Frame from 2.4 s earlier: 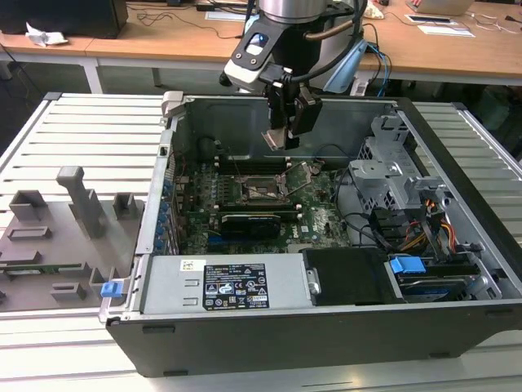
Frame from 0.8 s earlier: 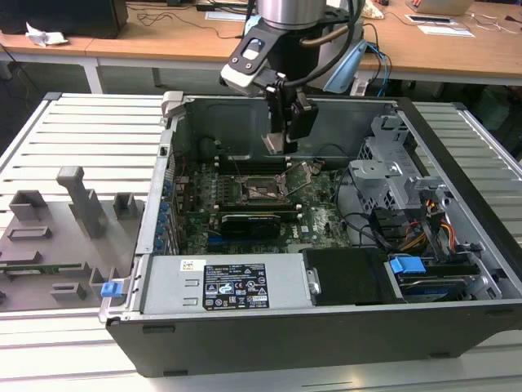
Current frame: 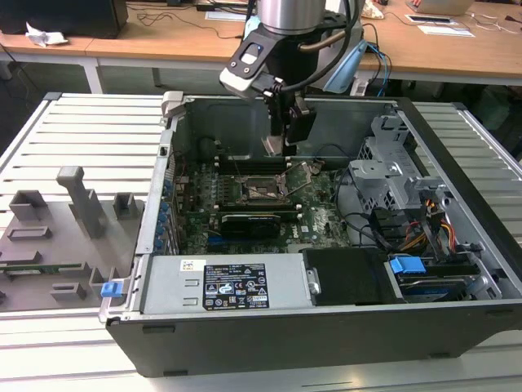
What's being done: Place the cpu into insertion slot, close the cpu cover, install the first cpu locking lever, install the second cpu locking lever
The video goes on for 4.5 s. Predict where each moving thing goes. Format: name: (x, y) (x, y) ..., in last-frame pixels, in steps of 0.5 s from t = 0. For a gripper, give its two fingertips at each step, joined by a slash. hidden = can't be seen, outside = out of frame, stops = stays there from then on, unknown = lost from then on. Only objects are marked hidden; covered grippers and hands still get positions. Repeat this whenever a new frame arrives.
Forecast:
silver square CPU chip: (277, 145) (277, 146) (277, 147) (277, 149) (276, 150) (276, 152) stops
gripper: (287, 156)/(277, 138) (287, 157)/(277, 140) (287, 158)/(277, 141) (286, 160)/(277, 142) (286, 161)/(277, 143) (286, 163)/(277, 145) (285, 164)/(277, 147) stops

